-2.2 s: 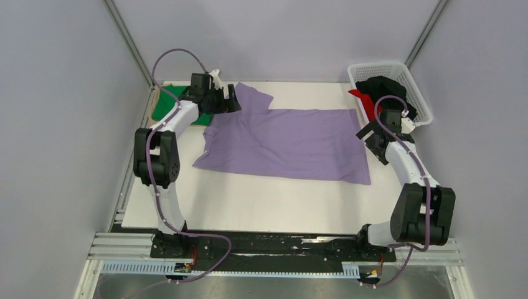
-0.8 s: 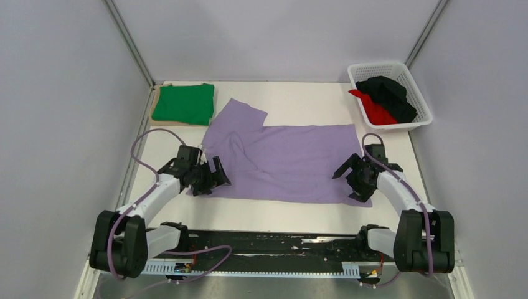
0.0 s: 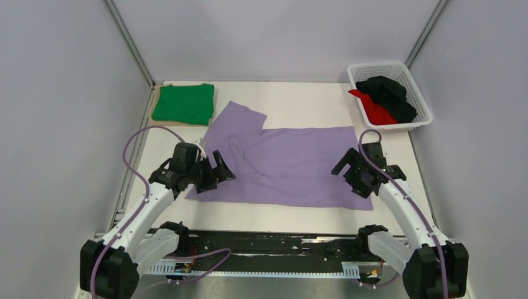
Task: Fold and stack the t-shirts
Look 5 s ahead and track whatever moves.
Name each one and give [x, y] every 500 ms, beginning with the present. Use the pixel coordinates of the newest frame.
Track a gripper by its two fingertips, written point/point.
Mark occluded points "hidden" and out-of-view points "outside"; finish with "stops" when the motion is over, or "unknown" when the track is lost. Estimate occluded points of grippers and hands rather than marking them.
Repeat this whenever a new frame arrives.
purple t-shirt: [277, 164] [277, 164] [274, 174] [273, 182] stops
robot's left gripper: [217, 186]/[235, 177] [218, 173]/[237, 166] [215, 190]/[233, 182] [213, 198]/[231, 189] [210, 172]/[230, 164] [213, 123]/[232, 118] [218, 120]/[234, 118] [220, 124]/[230, 123] [224, 128]/[224, 128] [229, 120]/[229, 120] [230, 129]/[230, 129]
robot's right gripper: [332, 173]/[352, 189] [298, 182]/[321, 187] [298, 190]/[321, 193] [297, 200]/[320, 205] [299, 182]/[321, 191] [333, 151]/[353, 166] [339, 156]/[359, 170] [339, 156]/[359, 171] [341, 151]/[361, 166] [337, 129]/[354, 137] [341, 136]/[350, 140]

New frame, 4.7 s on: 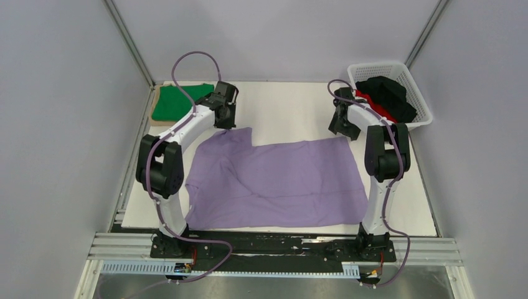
purple t-shirt: [273, 183] [274, 183] [277, 187] [278, 194] [279, 197] [279, 197] [279, 197] [281, 190] [287, 169] [282, 160] [280, 159]
robot's left gripper: [229, 127]/[229, 127] [231, 130]/[231, 130] [228, 144]/[228, 144] [219, 168]/[219, 168] [209, 186]/[209, 186] [202, 214]/[216, 214] [217, 195]/[240, 193] [234, 173]/[251, 162] [260, 117]/[272, 105] [288, 102]/[296, 90] [274, 106]/[290, 98]
robot's right gripper: [338, 133]/[353, 139] [346, 140]/[346, 140] [347, 149]/[348, 149] [357, 162]/[357, 163] [360, 168]/[362, 169] [357, 163]/[365, 166] [337, 153]/[361, 165] [312, 170]/[332, 180] [291, 191]/[310, 196] [269, 194]/[286, 194] [291, 171]/[312, 173]

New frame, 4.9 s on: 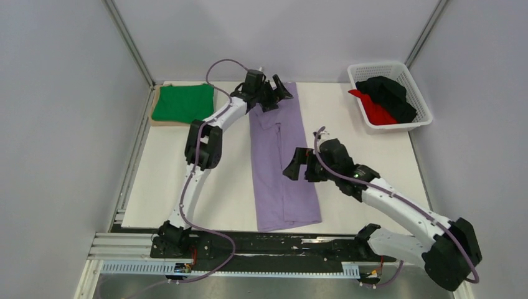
purple t-shirt: [280, 159] [280, 159] [280, 159] [280, 159] [279, 155] [276, 140] [277, 132] stops
robot's left gripper: [280, 106]/[294, 96] [258, 174]/[279, 178] [252, 225]/[265, 226] [263, 226]/[265, 226] [261, 223]/[261, 223] [266, 173]/[266, 173] [257, 144]/[257, 144] [256, 134]/[257, 134] [242, 131]/[258, 123] [240, 178]/[255, 172] [252, 173]/[258, 171]
robot's right gripper: [284, 172]/[304, 173] [307, 200]/[326, 205] [311, 214]/[324, 218] [314, 219]/[321, 222] [311, 216]/[311, 216] [302, 173]/[302, 173] [301, 135]/[301, 136] [300, 128]/[303, 129] [298, 129]/[318, 137] [304, 159]/[318, 166] [306, 164]/[312, 167]

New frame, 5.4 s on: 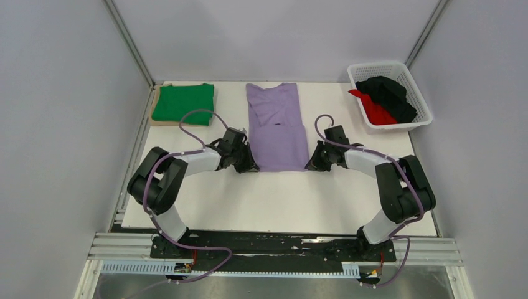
purple t-shirt: [276, 129] [276, 146] [273, 147] [273, 143] [273, 140] [273, 140] [273, 140] [268, 138] [232, 121] [202, 103] [195, 96]
robot's left gripper: [258, 170]/[258, 170] [245, 193]/[245, 193] [245, 161]/[245, 161] [243, 127]/[243, 127] [245, 120]/[245, 120] [232, 122]/[249, 116] [242, 136]/[255, 133] [249, 131]/[249, 131] [212, 101]/[212, 101] [196, 71]/[196, 71] [183, 66]/[183, 66]
robot's right gripper: [306, 167]/[307, 167] [303, 188]/[303, 189] [304, 160]/[304, 160] [305, 128]/[305, 128] [303, 120]/[303, 120] [302, 115]/[318, 125] [315, 133]/[333, 143] [327, 139]/[347, 149] [335, 139]/[356, 150] stops

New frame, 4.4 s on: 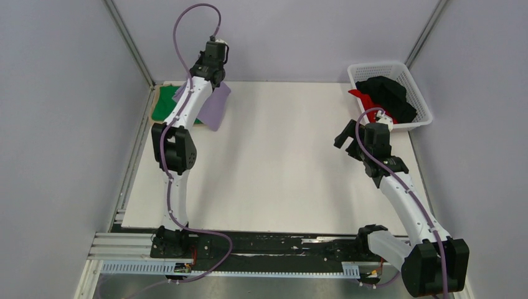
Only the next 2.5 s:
purple t-shirt: [203, 104] [196, 97] [187, 97] [182, 99] stops
robot's left gripper: [196, 74]/[196, 74] [185, 66]/[185, 66] [164, 79]/[164, 79] [148, 90]/[169, 92] [173, 93]/[194, 86] [206, 155]/[227, 153]
robot's right gripper: [337, 139]/[358, 150] [337, 140]/[358, 151] [339, 142]/[361, 154] [340, 141]/[362, 153] [343, 140]/[364, 153] [338, 159]/[358, 172]

